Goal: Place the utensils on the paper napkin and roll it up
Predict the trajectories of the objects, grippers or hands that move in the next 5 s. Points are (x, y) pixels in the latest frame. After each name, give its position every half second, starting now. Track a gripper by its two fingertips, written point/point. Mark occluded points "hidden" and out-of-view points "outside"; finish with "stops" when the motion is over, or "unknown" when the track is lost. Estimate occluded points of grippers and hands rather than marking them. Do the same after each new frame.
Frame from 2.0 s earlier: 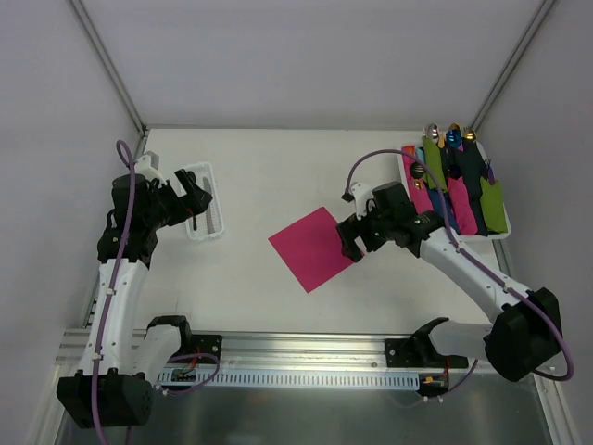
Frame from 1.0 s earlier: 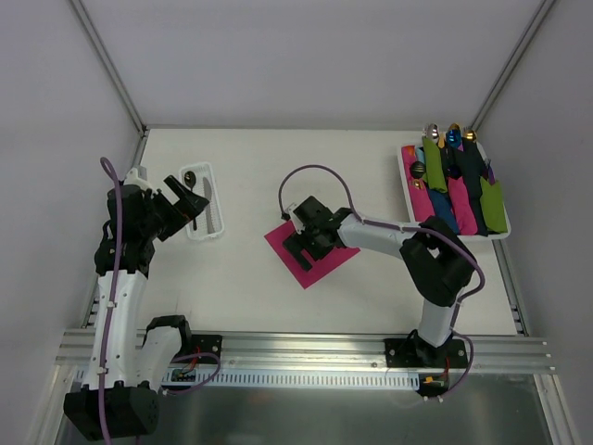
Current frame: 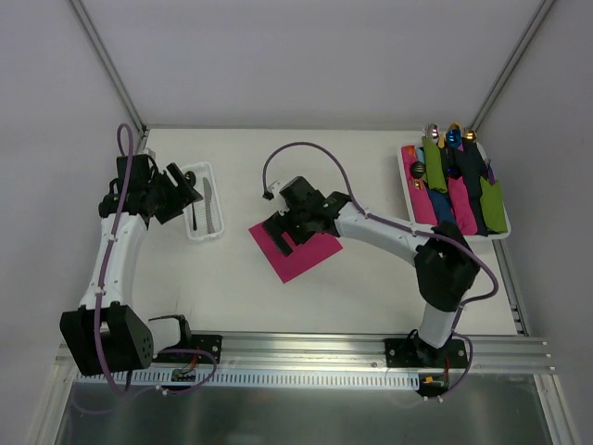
silver knife: (208, 205) (208, 205) (208, 205) (208, 205) (208, 205) (203, 205) (200, 203) (239, 194) (271, 215) (292, 229) (297, 226)
robot's left gripper: (182, 210)/(201, 196) (189, 191)/(194, 188) (197, 202)/(204, 199) (199, 206)/(207, 203) (201, 208)/(210, 205) (202, 209)/(206, 208) (200, 201)/(201, 201) (233, 181)/(234, 181) (277, 219)/(279, 219) (293, 230)/(294, 230) (299, 224)/(300, 224)
robot's right gripper: (279, 250)/(301, 230) (313, 231)/(336, 215) (325, 231)/(348, 218) (328, 234)/(351, 222) (328, 235)/(350, 223) (329, 234)/(352, 223) (329, 234)/(351, 223) (334, 231)/(356, 222) (343, 225)/(366, 219) stops

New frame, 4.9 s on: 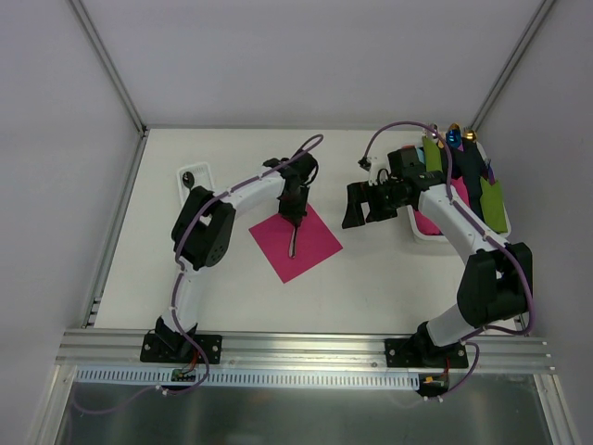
dark metal spoon: (191, 198) (191, 198) (191, 198) (191, 198) (191, 198) (191, 198) (191, 198) (191, 198) (191, 198) (198, 196) (226, 177)
robot's left gripper: (298, 224)/(299, 225) (300, 225)/(301, 226) (299, 225)/(302, 226) (298, 225)/(304, 225) (265, 174)/(276, 173) (200, 188)/(209, 185) (194, 195)/(204, 193) (189, 202)/(199, 200) (192, 201)/(200, 199) (200, 199)/(201, 198) (197, 191)/(198, 191)

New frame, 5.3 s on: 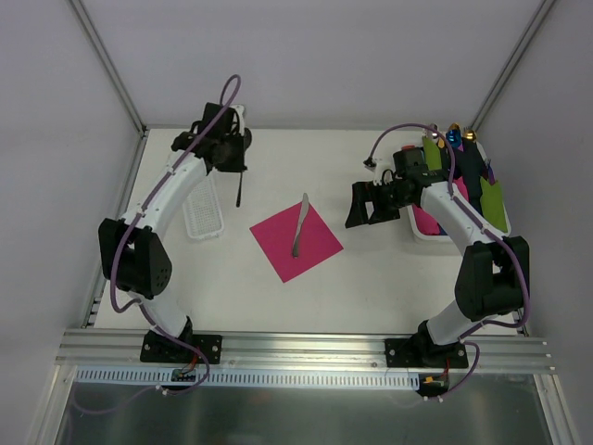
dark metal spoon: (243, 166) (279, 199) (296, 223) stops
robot's left gripper: (241, 168)/(242, 168) (288, 210)/(289, 210) (296, 223)/(297, 223) (297, 225)/(298, 225) (297, 224)/(299, 224) (292, 220)/(303, 220) (232, 184)/(245, 178) (230, 207)/(242, 200) stops
robot's right gripper: (347, 225)/(368, 222) (352, 220)/(373, 218) (352, 220)/(373, 218) (353, 220)/(374, 218) (353, 219)/(374, 218) (352, 220)/(372, 218) (308, 268)/(314, 255) (286, 289)/(290, 275) (281, 284)/(284, 271) (279, 283)/(279, 282) (280, 279)/(281, 272)

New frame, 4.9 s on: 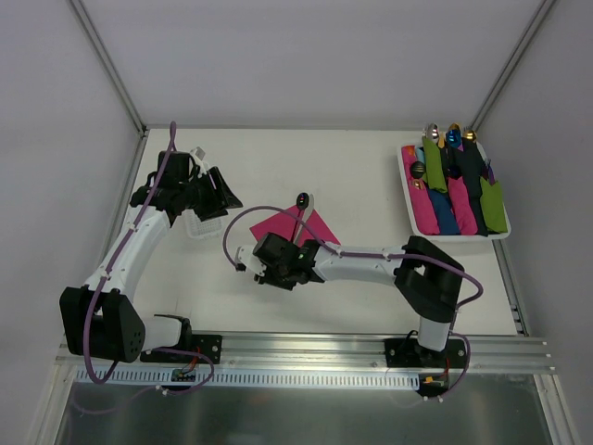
silver knife: (302, 224) (302, 224) (301, 228) (299, 233) (298, 235) (298, 235) (299, 234) (299, 234) (300, 233) stops
robot's left gripper: (228, 211)/(241, 204) (228, 211)/(241, 204) (226, 211)/(239, 204) (223, 213)/(241, 204) (218, 225)/(244, 213) (230, 239)/(244, 232) (251, 243)/(259, 241) (270, 250)/(273, 248) (278, 258)/(279, 257) stops
robot's right gripper: (279, 282)/(281, 277) (283, 281)/(285, 274) (281, 283)/(281, 281) (283, 289)/(283, 289) (285, 272)/(285, 272) (289, 259)/(289, 259) (288, 248)/(288, 248) (291, 248)/(291, 248) (291, 245)/(291, 245) (290, 247)/(292, 242) (306, 229)/(308, 228)

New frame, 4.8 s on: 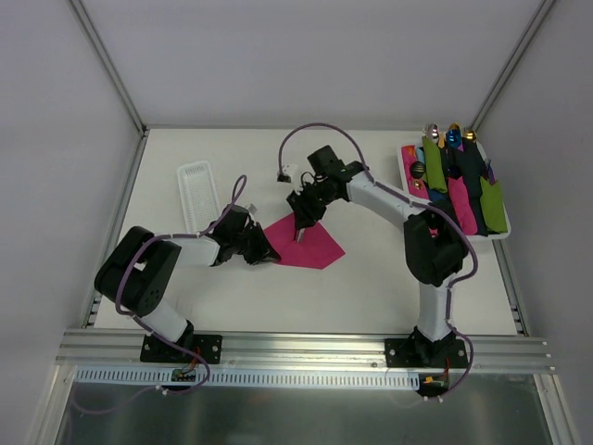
robot's right gripper: (297, 228)/(300, 223) (305, 258)/(306, 258) (300, 263)/(301, 263) (306, 262)/(307, 263) (312, 267)/(313, 267) (320, 267)/(321, 267) (306, 265)/(306, 265) (305, 265)/(305, 265) (306, 265)/(307, 265) (308, 266)/(308, 266) (312, 267)/(312, 267)

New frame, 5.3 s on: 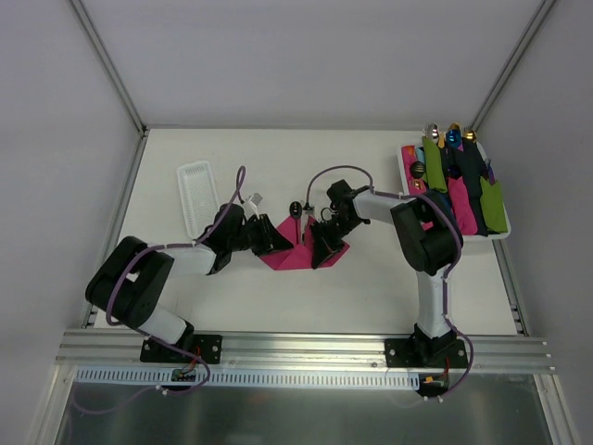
pink paper napkin: (302, 244) (302, 244) (302, 244) (302, 244) (300, 244) (300, 244) (299, 244) (296, 244) (291, 245) stops
robot's left gripper: (291, 245)/(293, 245) (301, 248)/(301, 248) stops
robot's right gripper: (313, 267)/(314, 267) (316, 265)/(316, 265) (316, 265)/(317, 265) (316, 264)/(318, 264) (337, 239)/(349, 237) (332, 239)/(344, 240) (328, 244)/(334, 247) (328, 242)/(328, 242) (311, 246)/(311, 246) (298, 249)/(298, 249) (298, 252)/(298, 252)

